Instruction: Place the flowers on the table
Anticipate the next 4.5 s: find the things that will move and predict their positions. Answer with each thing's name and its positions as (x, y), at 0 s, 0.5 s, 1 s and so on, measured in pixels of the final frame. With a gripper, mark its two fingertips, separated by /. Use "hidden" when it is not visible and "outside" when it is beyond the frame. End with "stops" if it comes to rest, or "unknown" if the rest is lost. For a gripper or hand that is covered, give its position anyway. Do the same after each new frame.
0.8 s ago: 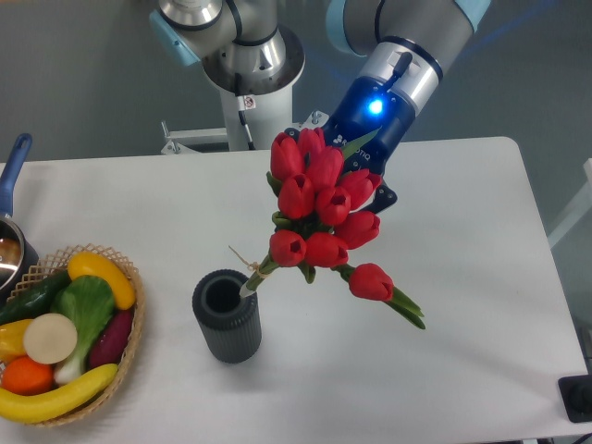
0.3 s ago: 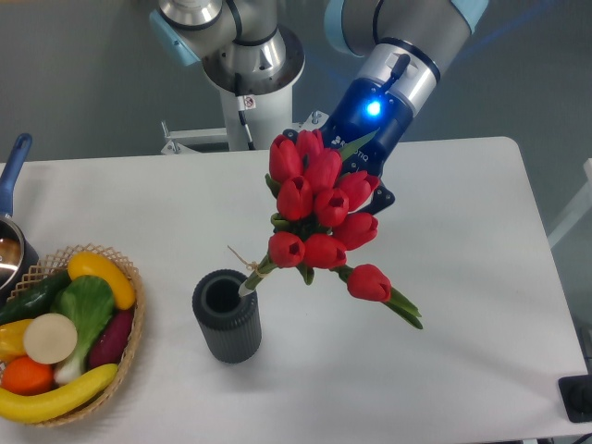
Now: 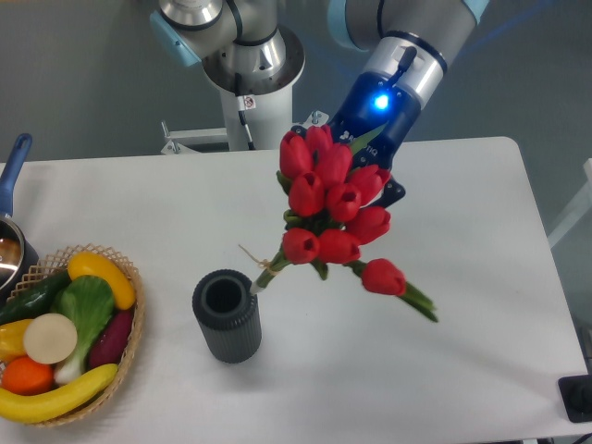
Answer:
red tulip bouquet: (334, 216) (362, 217) (382, 240) (396, 259) (391, 283) (379, 308) (369, 324) (364, 327) stops
gripper: (312, 248)/(284, 231) (347, 246)/(318, 233) (386, 258)/(358, 251) (410, 255)/(387, 248) (414, 266)/(395, 257) (402, 294)/(385, 283) (387, 316)/(368, 302) (405, 322)/(363, 294) (434, 314)/(377, 293) (467, 243)/(410, 218)

